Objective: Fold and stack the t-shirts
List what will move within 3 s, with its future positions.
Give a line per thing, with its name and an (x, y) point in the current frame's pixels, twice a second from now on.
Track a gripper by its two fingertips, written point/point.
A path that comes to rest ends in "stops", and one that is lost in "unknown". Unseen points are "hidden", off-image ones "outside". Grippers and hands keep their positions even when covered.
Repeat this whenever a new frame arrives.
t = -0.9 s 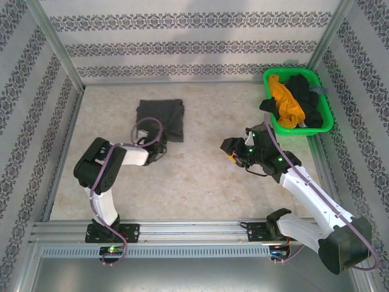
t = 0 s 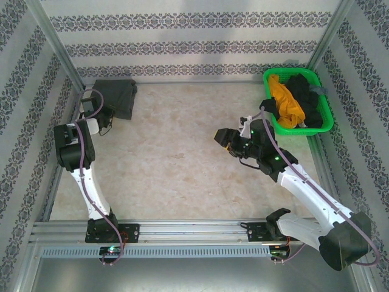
robot's left gripper: (112, 115)/(113, 110) (109, 115)/(123, 100) (113, 144)/(136, 144) (116, 138)/(137, 139) (113, 138)/(134, 137) (110, 140)/(131, 138) (112, 136)/(133, 135)
robot's right gripper: (214, 136)/(219, 142) (222, 122)/(233, 134) (254, 140)/(276, 145) (252, 135)/(273, 136) (254, 132)/(275, 133) stops

